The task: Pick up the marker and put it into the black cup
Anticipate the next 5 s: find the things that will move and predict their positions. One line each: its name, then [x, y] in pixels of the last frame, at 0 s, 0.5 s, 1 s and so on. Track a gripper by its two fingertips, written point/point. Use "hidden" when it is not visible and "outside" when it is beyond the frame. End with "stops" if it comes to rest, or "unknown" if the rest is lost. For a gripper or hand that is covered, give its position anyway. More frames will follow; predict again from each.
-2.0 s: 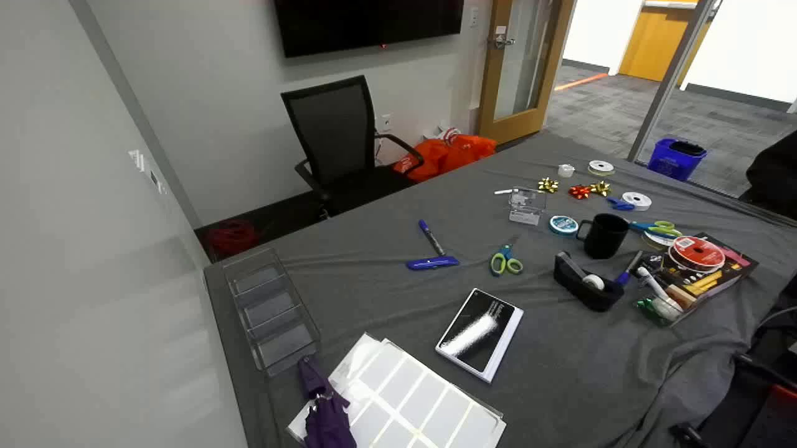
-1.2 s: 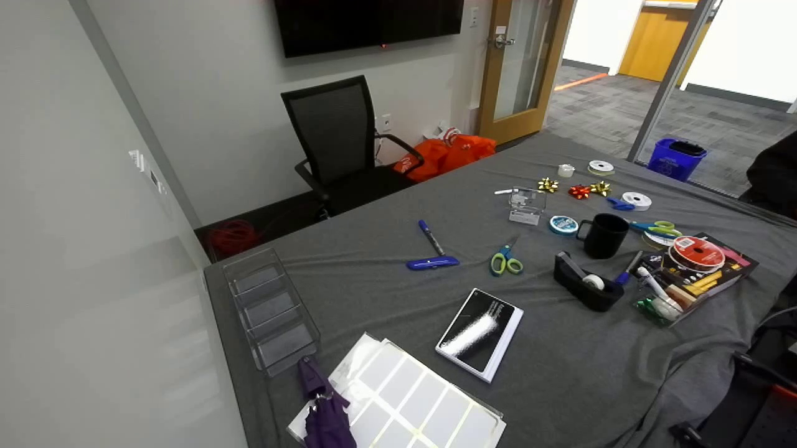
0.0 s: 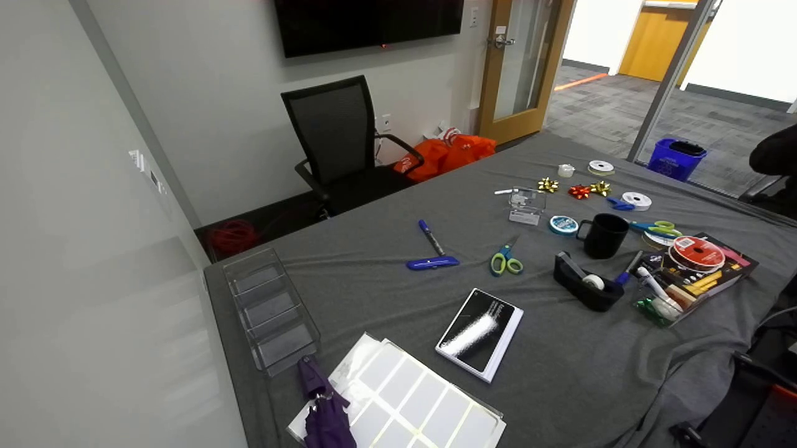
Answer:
gripper: outside outside/[795, 174] [781, 181]/[765, 198] [789, 169]/[761, 190] [783, 182]/[755, 206] [780, 181]/[753, 205] [742, 195]/[722, 216] [726, 234]/[712, 251] [695, 246]/[682, 261] [679, 262]/[671, 273] [677, 266]/[671, 275]

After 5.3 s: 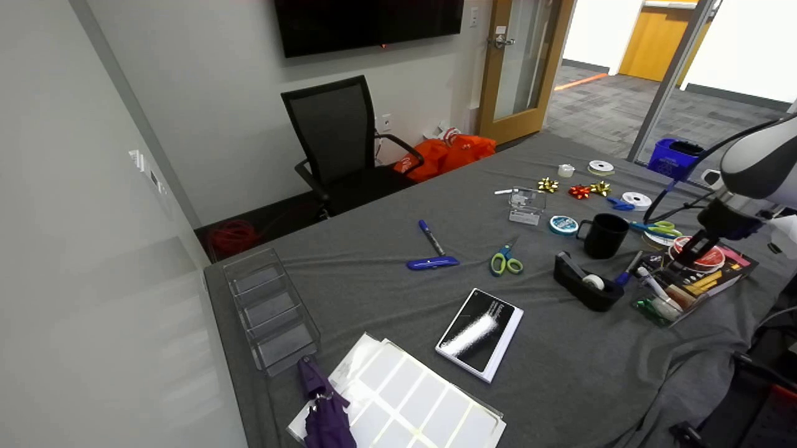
white marker: [658, 289] [658, 289] [658, 289] [658, 289] [655, 291] [660, 291] [655, 275] [649, 258] [641, 239] [621, 209] [616, 205]
gripper: [673, 270]/[671, 272] [669, 279]/[668, 280] [669, 281]/[663, 289] [654, 282]/[648, 289] [649, 291]/[647, 294] [654, 291]/[652, 294] [662, 283]/[660, 286] [652, 264]/[650, 266] [629, 218]/[626, 218] [608, 179]/[604, 178] [613, 193]/[609, 193]

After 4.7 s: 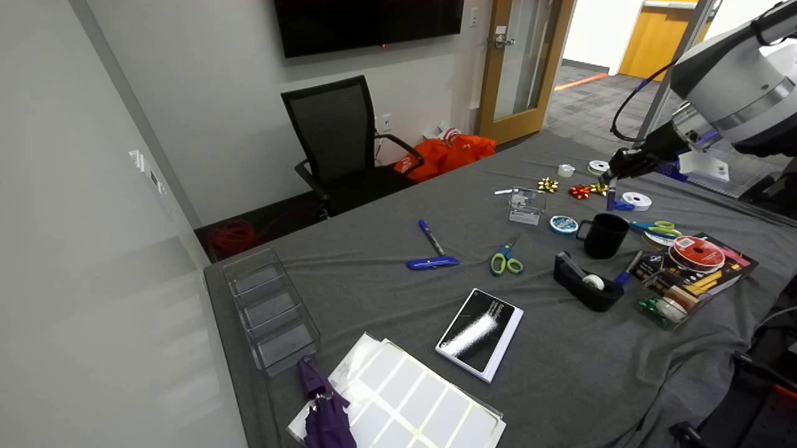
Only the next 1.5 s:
white marker: [611, 195] [618, 214] [612, 223] [609, 227]
gripper: [608, 182]/[604, 181] [616, 201]/[612, 201] [619, 211]/[610, 213] [627, 212]/[607, 215]

